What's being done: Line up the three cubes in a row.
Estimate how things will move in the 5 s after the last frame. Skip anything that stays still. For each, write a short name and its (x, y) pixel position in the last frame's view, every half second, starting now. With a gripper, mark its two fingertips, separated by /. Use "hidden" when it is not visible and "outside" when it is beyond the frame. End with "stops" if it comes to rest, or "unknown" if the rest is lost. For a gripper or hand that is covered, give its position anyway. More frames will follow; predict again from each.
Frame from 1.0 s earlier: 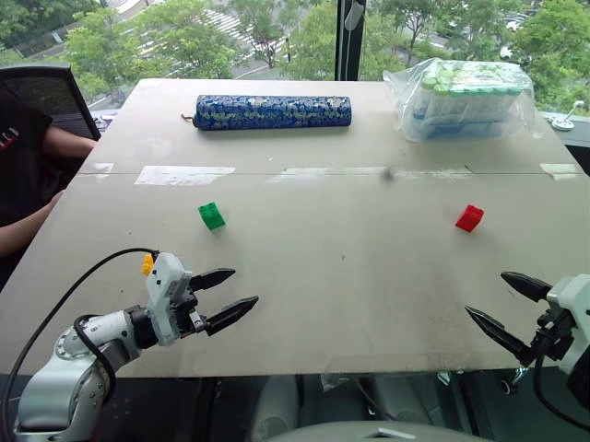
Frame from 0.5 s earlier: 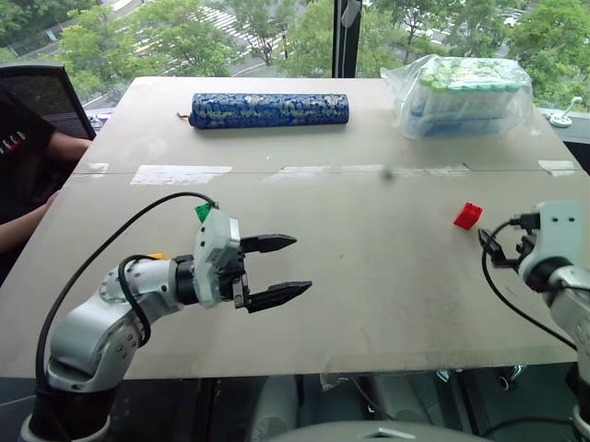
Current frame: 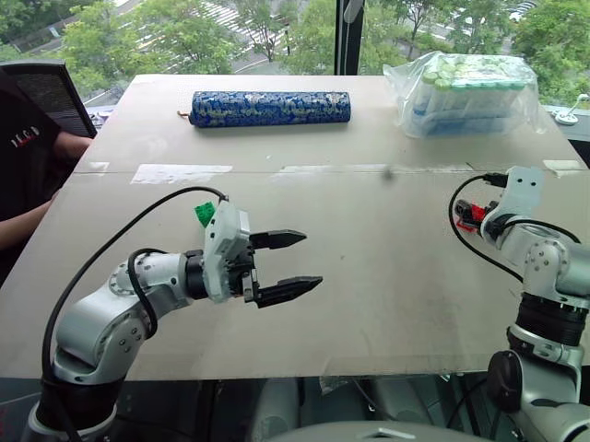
red cube: (470, 217) (448, 203) (406, 216) (372, 227) (374, 227) (379, 226) (380, 226) (381, 227) (381, 227) (382, 227) (376, 226)
green cube: (207, 215) (202, 217) (204, 216) (206, 215) (206, 215) (215, 212) (220, 210) (248, 212) (290, 219) (332, 227) (327, 229)
left gripper: (307, 237)/(323, 278) (302, 236)/(322, 277) (284, 246)/(303, 286) (270, 253)/(289, 292) (264, 249)/(286, 284) (199, 208)/(243, 207) (207, 205)/(235, 204) (240, 206)/(260, 209) (289, 211)/(300, 222) (338, 216)/(341, 235) (309, 200)/(319, 225)
right gripper: (485, 202)/(458, 203) (454, 189)/(434, 206) (406, 203)/(395, 224) (368, 215)/(365, 238) (370, 209)/(372, 245) (380, 206)/(365, 258) (389, 203)/(373, 256) (411, 214)/(389, 264) (442, 234)/(413, 280) (473, 253)/(437, 296) (465, 246)/(429, 290)

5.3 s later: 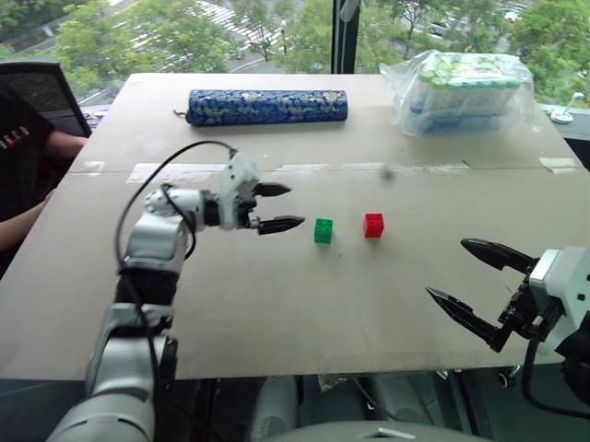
yellow cube: hidden (169, 258) (161, 260) (189, 247) (236, 230) (290, 223) stops
left gripper: (291, 190)/(305, 219) (172, 225)/(206, 228) (161, 249)/(195, 252) (188, 241)/(212, 248) (239, 227)/(251, 240) (294, 215)/(296, 235) (293, 218)/(297, 239) (286, 212)/(288, 243) (294, 214)/(296, 242) (299, 216)/(302, 240) (296, 216)/(299, 237)
right gripper: (460, 242)/(425, 287) (421, 234)/(398, 283) (417, 235)/(395, 284) (418, 240)/(398, 291) (421, 244)/(402, 297) (437, 250)/(409, 302) (441, 254)/(412, 305) (443, 255)/(414, 306) (445, 254)/(415, 304) (447, 253)/(417, 302) (451, 253)/(419, 302)

